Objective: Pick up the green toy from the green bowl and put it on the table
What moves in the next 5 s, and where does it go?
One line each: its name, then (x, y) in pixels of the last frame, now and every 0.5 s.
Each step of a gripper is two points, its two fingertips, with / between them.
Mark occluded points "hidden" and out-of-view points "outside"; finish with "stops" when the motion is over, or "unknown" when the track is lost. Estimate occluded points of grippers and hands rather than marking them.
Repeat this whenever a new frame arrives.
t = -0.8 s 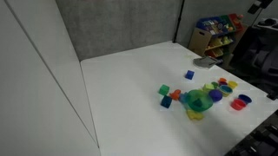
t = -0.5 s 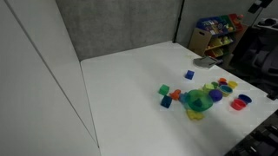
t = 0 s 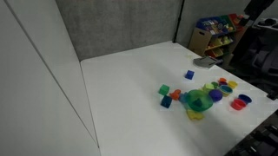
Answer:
dark green toy: (198, 103) (198, 103) (198, 103) (198, 103) (198, 103) (198, 103) (197, 103) (197, 102) (196, 97) (194, 86) (191, 86)
gripper: (253, 21)/(242, 26) (234, 43)/(224, 48) (221, 63)/(212, 67) (217, 80)/(208, 84) (214, 94)/(205, 99) (207, 97)/(199, 102) (203, 100)/(196, 105) (199, 102)/(197, 103) (199, 96)/(197, 97) (197, 84)/(195, 85) (199, 74)/(197, 75)

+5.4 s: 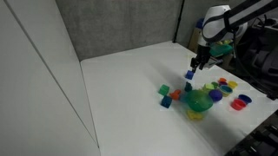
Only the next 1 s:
dark green toy: (188, 87) (183, 86) (178, 85)
gripper: (201, 70)/(194, 72) (207, 61)/(197, 65) (218, 53)/(208, 57)

